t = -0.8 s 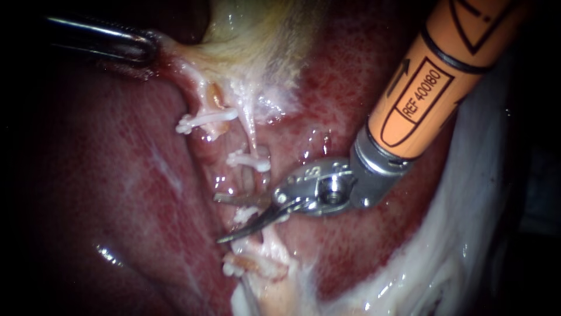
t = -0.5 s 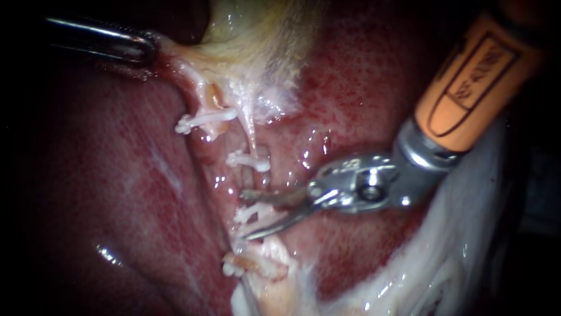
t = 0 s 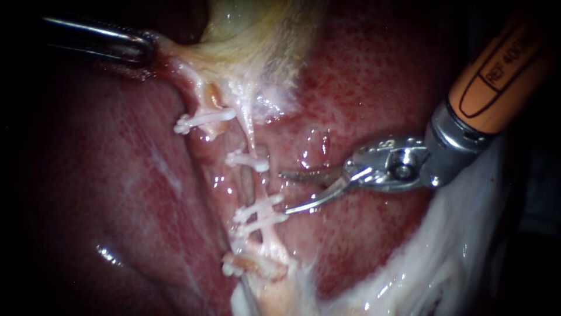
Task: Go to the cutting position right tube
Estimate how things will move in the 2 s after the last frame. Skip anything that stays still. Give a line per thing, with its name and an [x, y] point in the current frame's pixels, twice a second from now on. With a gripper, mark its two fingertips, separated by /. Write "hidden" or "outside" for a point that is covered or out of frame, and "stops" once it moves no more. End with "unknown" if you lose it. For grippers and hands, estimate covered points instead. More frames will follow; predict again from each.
thin pale tube with white clips: [259, 186] [259, 186] [257, 187] [249, 189] [242, 191]
right gripper (curved scissors): [280, 176]/[285, 212] [258, 182]/[266, 214] [236, 185]/[246, 215] [213, 186]/[224, 215] [190, 187]/[202, 216]

